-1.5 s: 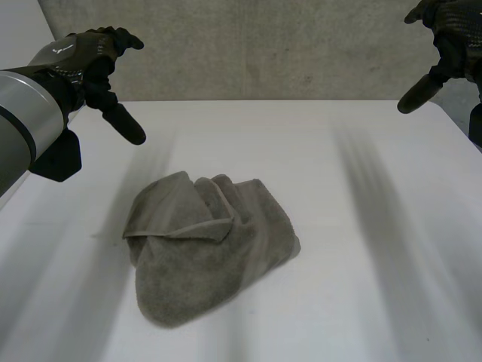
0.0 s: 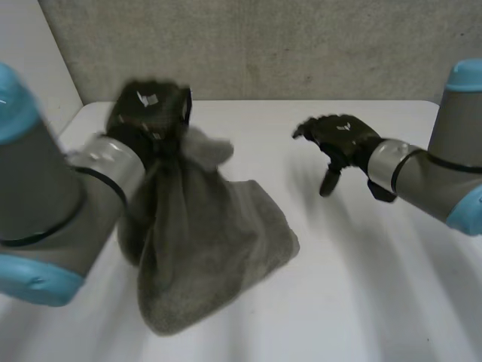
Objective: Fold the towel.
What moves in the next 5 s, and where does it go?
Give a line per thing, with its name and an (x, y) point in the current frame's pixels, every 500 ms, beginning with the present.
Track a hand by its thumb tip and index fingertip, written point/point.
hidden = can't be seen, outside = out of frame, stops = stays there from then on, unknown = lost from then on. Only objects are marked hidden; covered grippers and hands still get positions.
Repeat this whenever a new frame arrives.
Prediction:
gray towel: (203, 228) (161, 181) (252, 142) (263, 227) (264, 227) (272, 223) (278, 219) (277, 222) (276, 224) (278, 221) (286, 213)
left hand: (175, 146)/(185, 124) (160, 68)/(175, 39) (183, 136)/(192, 113) (181, 236)/(196, 195) (175, 253)/(194, 191) (176, 255)/(190, 212) (175, 259)/(186, 230) (168, 267)/(178, 239) (160, 275)/(169, 247) (158, 247)/(167, 222) (133, 191)/(141, 170)
right hand: (324, 193)/(294, 136) (191, 198)/(187, 166) (307, 158)/(291, 130) (339, 263)/(306, 219) (363, 227)/(335, 178) (386, 225)/(363, 191) (405, 225)/(386, 203) (405, 236)/(387, 214) (404, 246)/(388, 225) (410, 241)/(395, 221) (450, 176)/(434, 156)

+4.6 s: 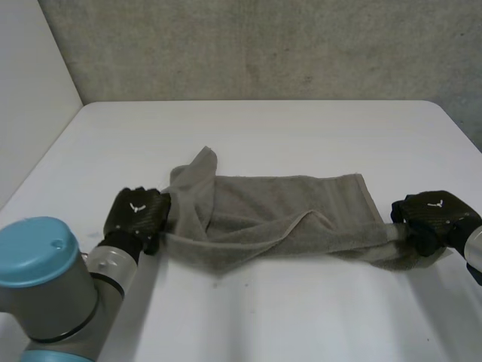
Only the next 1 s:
gray towel: (279, 220) (289, 215) (292, 121)
left hand: (157, 241)/(166, 217) (130, 186)/(138, 165) outside
right hand: (411, 240)/(396, 220) (455, 167)/(439, 147) outside

